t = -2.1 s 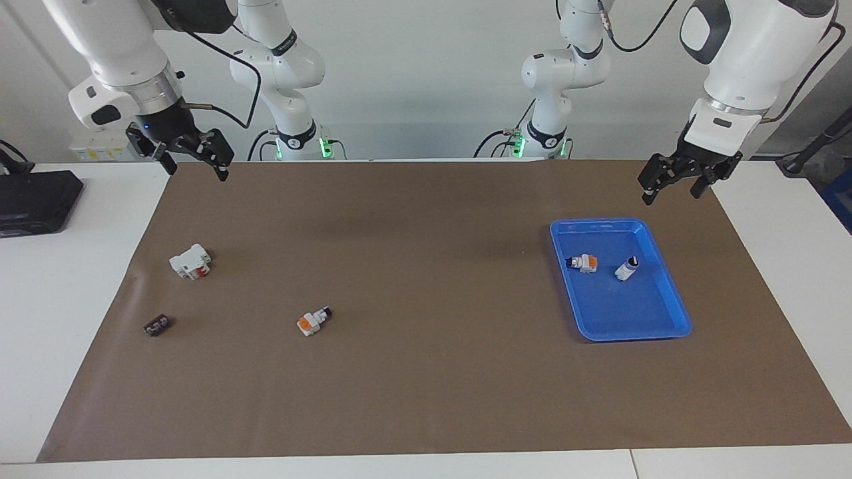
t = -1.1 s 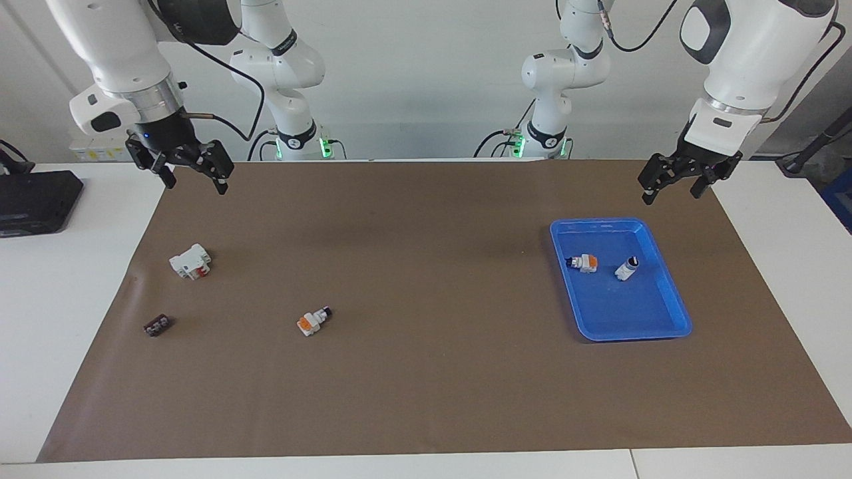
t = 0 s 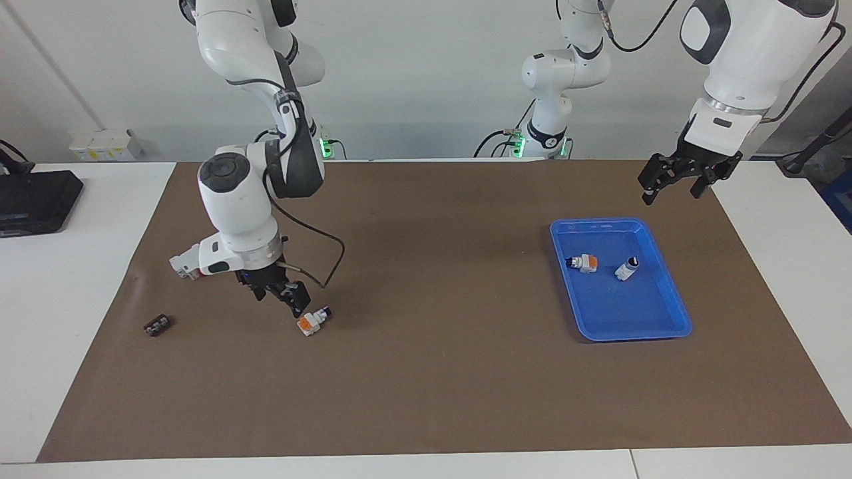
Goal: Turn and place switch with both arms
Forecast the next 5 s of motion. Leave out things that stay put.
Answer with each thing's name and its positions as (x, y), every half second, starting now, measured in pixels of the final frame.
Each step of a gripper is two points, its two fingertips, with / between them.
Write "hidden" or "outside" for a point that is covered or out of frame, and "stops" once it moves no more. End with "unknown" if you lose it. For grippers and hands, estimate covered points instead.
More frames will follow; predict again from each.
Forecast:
white and orange rotary switch: (314, 321) (314, 321) (312, 320) (310, 319) (351, 292) (407, 256) (453, 222) (467, 213) (478, 206) (498, 198) (498, 198)
robot's left gripper: (650, 201)/(695, 194) (650, 201)/(695, 194) (650, 201)/(695, 194) (650, 201)/(695, 194) (650, 201)/(695, 194) (650, 201)/(695, 194) (647, 199)/(692, 193) (604, 193)/(640, 195) (543, 197)/(558, 196) (511, 198)/(517, 195) (520, 189)/(524, 185)
robot's right gripper: (263, 298)/(298, 313) (296, 308)/(324, 328) (296, 312)/(318, 329) (304, 318)/(315, 327) (341, 294)/(351, 304) (413, 250)/(420, 262) (447, 220)/(452, 233) (465, 210)/(467, 225) (477, 203)/(478, 218) (494, 195)/(497, 208) (493, 196)/(496, 209)

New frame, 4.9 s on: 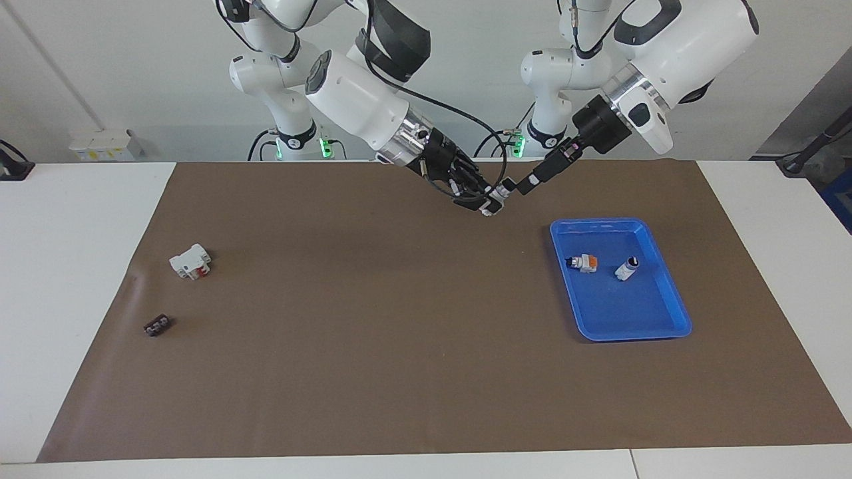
white and orange rotary switch: (498, 198) (496, 198) (495, 200) (495, 200) (494, 201) (493, 202) (491, 202) (490, 202) (490, 202) (487, 202) (481, 205)
robot's left gripper: (521, 190)/(525, 186) (512, 186)/(515, 182) (511, 186)/(514, 183) (509, 185)/(511, 182) (499, 185)/(502, 181) (499, 184)/(500, 183) (499, 184)/(501, 183) (499, 183)/(501, 184) (499, 184)/(502, 185) (498, 184)/(501, 187) (490, 187)/(494, 190)
robot's right gripper: (493, 195)/(496, 208) (493, 196)/(496, 209) (492, 196)/(495, 209) (492, 197)/(495, 210) (490, 199)/(493, 212) (488, 200)/(491, 213) (489, 199)/(492, 213) (487, 200)/(490, 213) (486, 200)/(489, 213) (485, 200)/(488, 213) (477, 203)/(480, 217)

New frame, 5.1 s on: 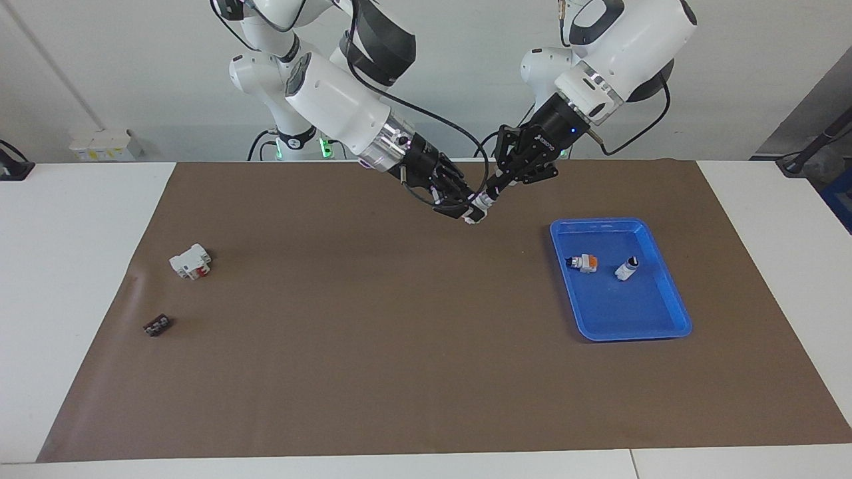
white and orange rotary switch: (481, 205) (481, 205) (481, 206) (481, 209) (501, 218) (569, 236) (633, 231) (643, 219) (641, 228) (632, 243) (636, 241)
robot's left gripper: (490, 187)/(494, 190) (490, 187)/(494, 190) (490, 187)/(494, 190) (492, 192)/(496, 194) (503, 199)/(507, 202) (581, 224)/(585, 225) (644, 216)/(648, 216) (650, 203)/(654, 202) (655, 208)/(660, 208) (652, 214)/(680, 212) (637, 208)/(667, 208)
robot's right gripper: (477, 203)/(479, 217) (478, 203)/(479, 217) (478, 203)/(480, 217) (477, 187)/(481, 212) (441, 186)/(450, 211) (375, 210)/(393, 228) (306, 225)/(342, 234) (264, 205)/(305, 211) (227, 182)/(273, 185) (187, 162)/(233, 165) (175, 163)/(224, 167)

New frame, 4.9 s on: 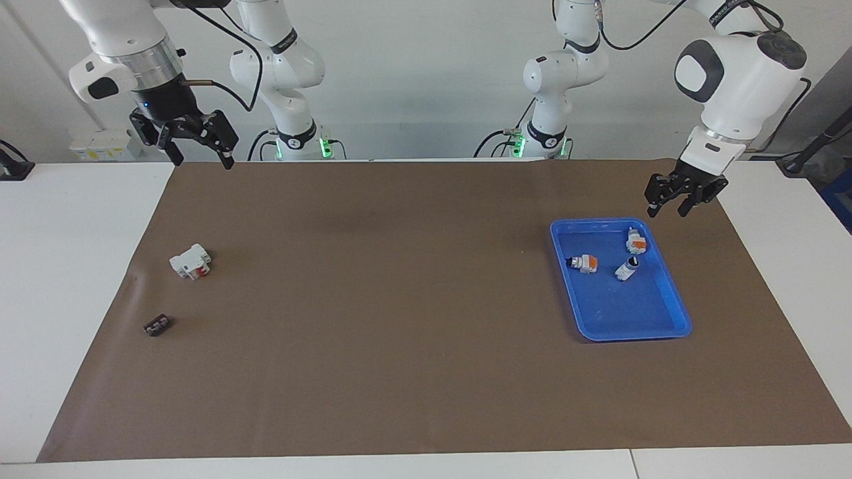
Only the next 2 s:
robot's left gripper: (645, 211)/(675, 211) (603, 182)/(639, 183) (606, 167)/(653, 169) (623, 178)/(670, 174) (625, 184)/(673, 180)

